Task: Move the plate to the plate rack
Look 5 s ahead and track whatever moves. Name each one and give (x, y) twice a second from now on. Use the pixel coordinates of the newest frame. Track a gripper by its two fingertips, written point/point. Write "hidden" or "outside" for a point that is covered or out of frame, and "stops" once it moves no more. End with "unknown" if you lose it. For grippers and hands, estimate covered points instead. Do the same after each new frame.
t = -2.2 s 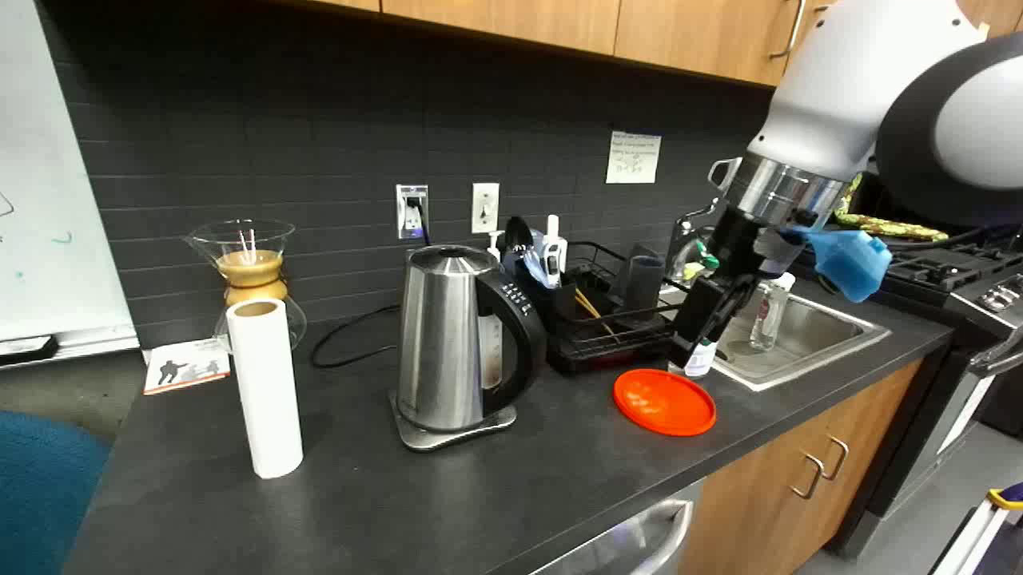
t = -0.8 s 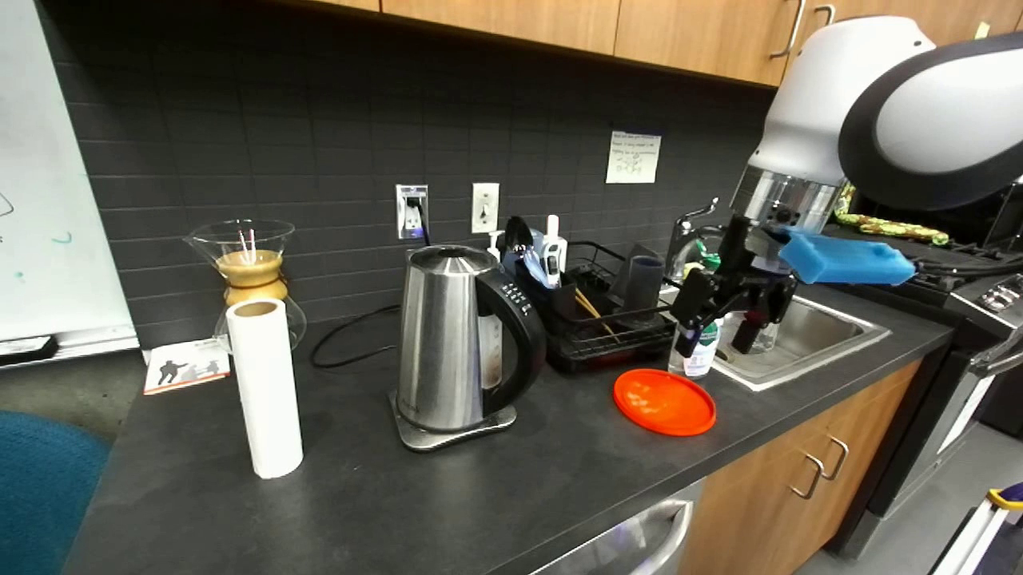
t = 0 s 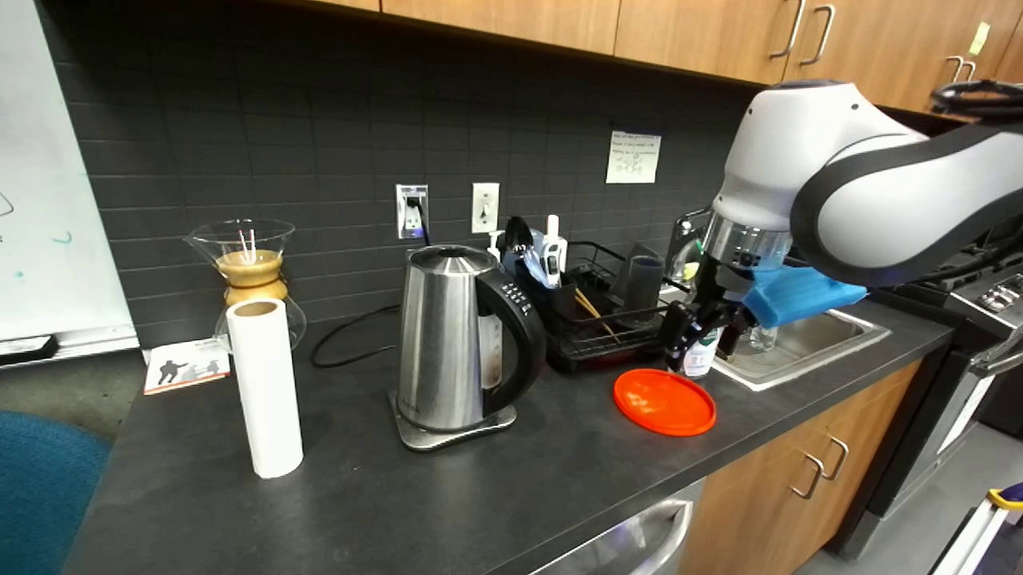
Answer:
orange plastic plate: (665, 402) (665, 402) (665, 402) (665, 402) (665, 402) (665, 402) (654, 405) (642, 409) (647, 404) (652, 356) (648, 303)
gripper: (721, 353)/(674, 368) (680, 364)/(638, 379) (668, 392)/(629, 408) (656, 400)/(618, 417) (642, 403)/(605, 420) (629, 409)/(592, 426) (614, 414)/(590, 424) (601, 422)/(599, 423) (610, 423)/(609, 423) (616, 373)/(614, 374) (612, 316)/(610, 317)

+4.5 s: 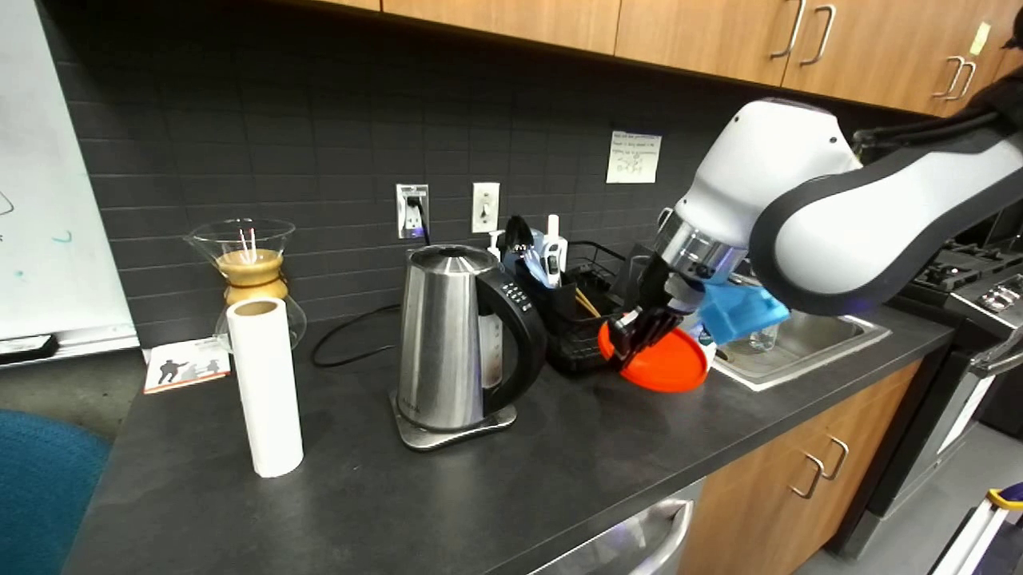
orange plastic plate: (652, 353) (648, 299) (640, 254) (631, 210) (623, 177) (614, 175) (614, 177) (615, 182) (611, 185) (605, 179) (589, 248)
gripper: (616, 369)/(614, 369) (612, 313)/(610, 313) (612, 253)/(611, 253) (610, 201)/(609, 201) (586, 178)/(585, 178) (580, 181)/(578, 181) (579, 174)/(578, 174) (586, 191)/(585, 191) (579, 191)/(578, 191) (571, 185)/(570, 185) (576, 186)/(564, 185)

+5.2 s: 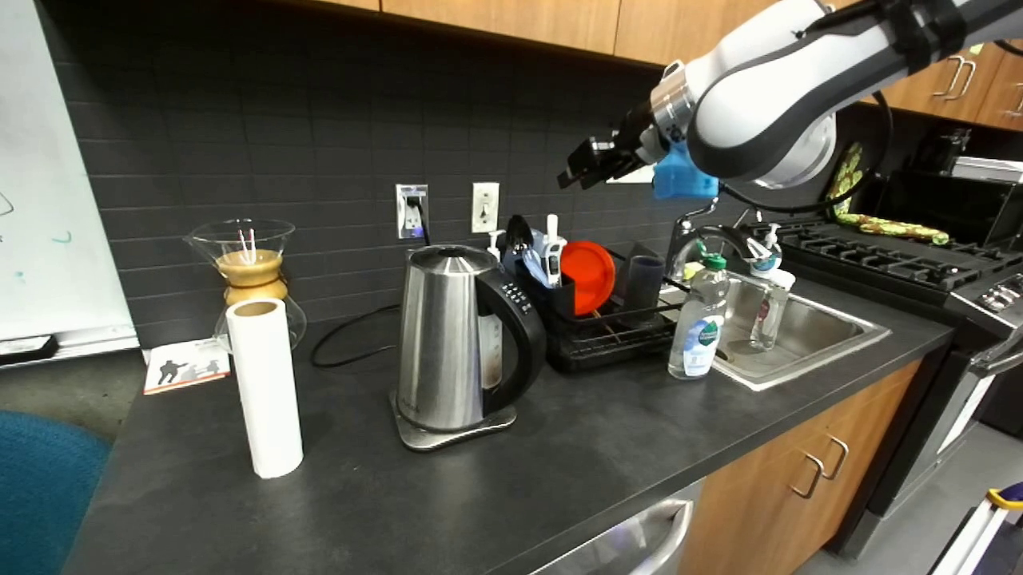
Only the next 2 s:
gripper: (580, 185)/(560, 184) (597, 209)/(561, 208) (618, 236)/(578, 240) (633, 252)/(592, 259) (665, 280)/(625, 293)

